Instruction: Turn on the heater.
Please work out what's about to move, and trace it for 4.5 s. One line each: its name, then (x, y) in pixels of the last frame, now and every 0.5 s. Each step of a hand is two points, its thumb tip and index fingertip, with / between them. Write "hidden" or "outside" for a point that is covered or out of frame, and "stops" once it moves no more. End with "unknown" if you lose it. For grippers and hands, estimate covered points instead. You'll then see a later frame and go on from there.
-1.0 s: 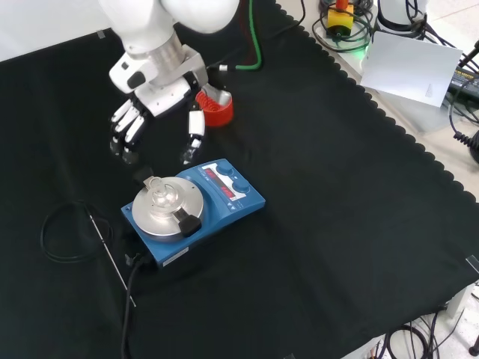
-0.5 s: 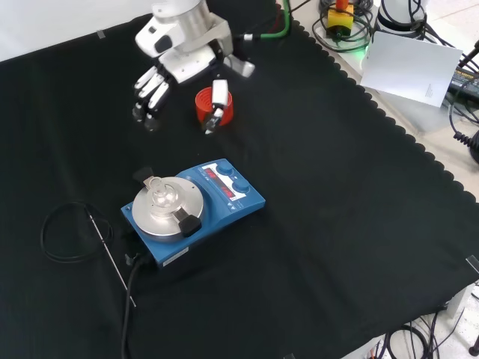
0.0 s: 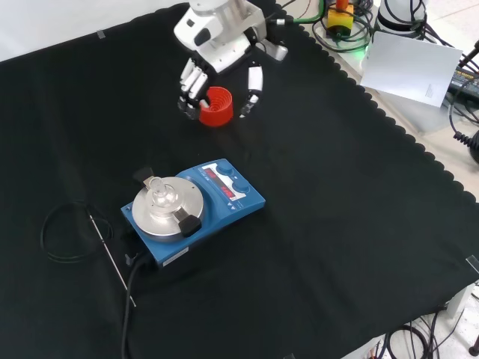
white five-fingered robot hand: (242, 115)/(192, 115) (263, 125)/(213, 132) (266, 131)/(223, 144) (270, 136)/(230, 155) (274, 142)/(236, 164) (278, 147)/(241, 173) (279, 150)/(242, 180) stops

